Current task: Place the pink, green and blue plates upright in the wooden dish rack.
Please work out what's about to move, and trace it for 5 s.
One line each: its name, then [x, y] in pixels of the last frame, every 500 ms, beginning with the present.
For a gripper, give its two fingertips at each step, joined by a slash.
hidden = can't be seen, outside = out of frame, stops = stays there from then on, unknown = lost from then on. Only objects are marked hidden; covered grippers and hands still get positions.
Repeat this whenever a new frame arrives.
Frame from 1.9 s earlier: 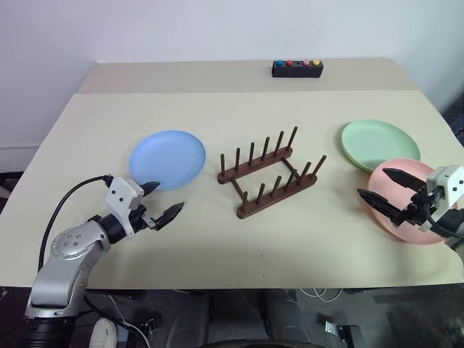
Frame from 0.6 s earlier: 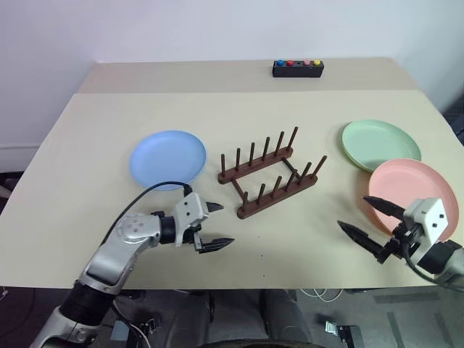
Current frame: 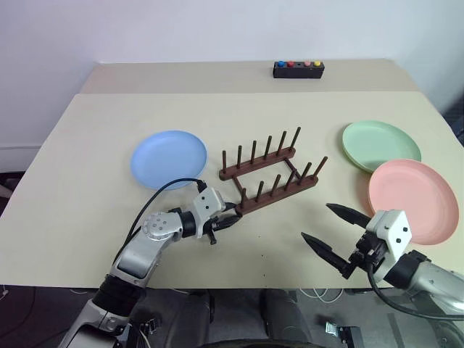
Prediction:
wooden dish rack: [270, 174] [275, 176] [302, 182] [312, 183] [312, 183] [310, 183] [310, 183] [309, 181] [307, 172] [304, 163] [302, 159]
left gripper: [238, 206]/[242, 215] [236, 206]/[240, 215] [254, 204]/[257, 215] [261, 203]/[264, 215] [264, 201]/[265, 215] [251, 198]/[254, 225] [268, 219]/[270, 227] [271, 217]/[273, 220] [268, 204]/[270, 207] [266, 194]/[267, 197] [264, 189]/[265, 192]
right gripper: [326, 204]/[301, 233] [320, 203]/[295, 230] [322, 217]/[299, 245] [323, 217]/[299, 246] [323, 212]/[298, 239] [330, 218]/[311, 238] [348, 226]/[343, 232] [350, 211]/[348, 213] [344, 200]/[342, 203] [339, 191]/[337, 193] [335, 187]/[332, 190]

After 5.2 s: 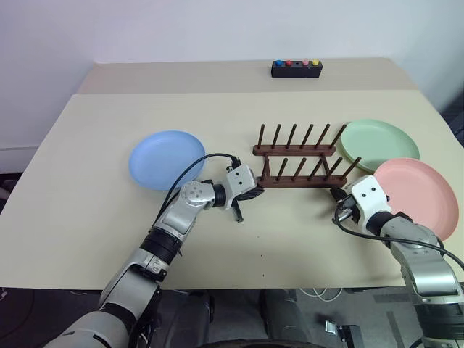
pink plate: [415, 200] [416, 202] [428, 182] [442, 157] [443, 113] [390, 65] [364, 78] [358, 93] [354, 104] [357, 104] [359, 125]
left gripper: [263, 189]/[265, 191] [260, 206]/[261, 209] [266, 207]/[267, 210] [271, 207]/[272, 210] [275, 206]/[275, 208] [268, 199]/[268, 202] [260, 196]/[260, 198] stops
right gripper: [333, 188]/[331, 190] [370, 186]/[344, 203] [397, 179]/[370, 195] [410, 173]/[396, 182] [410, 149]/[405, 153] [386, 95]/[377, 100] [383, 93]/[374, 96] [380, 102]/[372, 106] [376, 109]/[368, 112] [381, 109]/[373, 111] [389, 115]/[377, 118]

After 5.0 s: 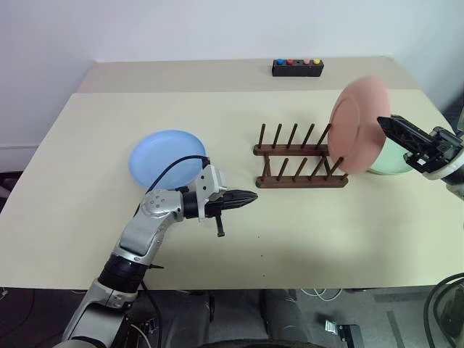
pink plate: [359, 125] [357, 136] [357, 136] [354, 135] [352, 134] [349, 133] [351, 134] [355, 135] [356, 136] [358, 136] [361, 136]
green plate: [381, 147] [381, 147] [381, 147] [404, 117] [432, 80] [461, 42] [407, 43] [344, 70] [319, 87] [322, 96] [323, 105]
left gripper: [257, 194]/[257, 196] [258, 194]/[258, 196] [258, 194]/[258, 197] [258, 193]/[259, 196] [259, 191]/[259, 194] [259, 190]/[260, 192] [255, 189]/[256, 192] [252, 190]/[253, 193] [250, 187]/[251, 190] stops
right gripper: [389, 115]/[377, 118] [394, 114]/[386, 120] [423, 142]/[392, 160] [423, 136]/[399, 152] [435, 111]/[420, 121] [448, 86]/[441, 91] [404, 78]/[392, 83] [355, 98]/[338, 102] [334, 111]/[316, 114] [335, 117]/[319, 120] [335, 124]/[320, 127]

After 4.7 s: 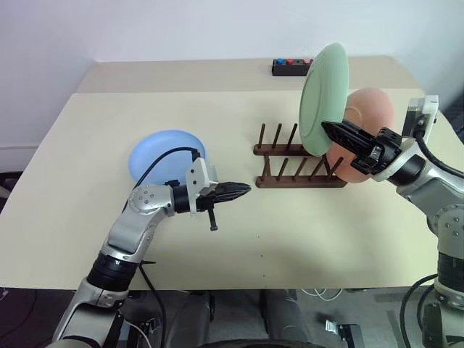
green plate: [324, 99] [322, 109] [319, 122] [319, 131] [320, 134] stops
blue plate: [167, 159] [167, 159] [167, 159] [167, 159] [167, 159] [167, 159] [167, 159] [168, 158] [174, 144] [212, 81] [252, 59]
left gripper: [251, 186]/[251, 189] [251, 186]/[251, 189] [251, 186]/[251, 189] [251, 186]/[251, 189] [248, 183]/[248, 186] [209, 155]/[218, 166] [135, 155]/[151, 160] [125, 154]/[136, 157] [135, 139]/[139, 141] [166, 75]/[169, 77] [200, 51]/[203, 53]
right gripper: [336, 120]/[321, 123] [334, 128]/[320, 130] [334, 124]/[316, 135] [338, 111]/[315, 133] [351, 87]/[321, 123] [333, 84]/[305, 137] [284, 126]/[270, 174] [274, 139]/[264, 187] [276, 137]/[266, 185] [269, 106]/[257, 153] [254, 106]/[248, 136]

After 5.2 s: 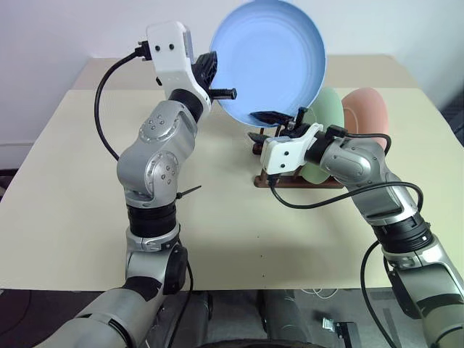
blue plate: [268, 62] [266, 63] [269, 48] [271, 35] [268, 65] [270, 94] [271, 105] [274, 119] [278, 133] stops
left gripper: [214, 51]/[217, 54] [170, 46]/[202, 27] [149, 69]/[179, 62] [182, 130]/[209, 149] [203, 153]/[224, 177] [208, 154]/[228, 180] [207, 154]/[228, 180] [207, 154]/[227, 180] [207, 154]/[227, 181] [208, 154]/[228, 181] [204, 155]/[224, 181]
right gripper: [250, 114]/[247, 133] [250, 119]/[251, 128] [255, 98]/[251, 105] [265, 69]/[252, 75] [278, 77]/[262, 80] [281, 99]/[265, 98] [281, 107]/[266, 106] [284, 112]/[263, 113] [288, 116]/[260, 118] [292, 116]/[264, 123] [351, 117]/[317, 132]

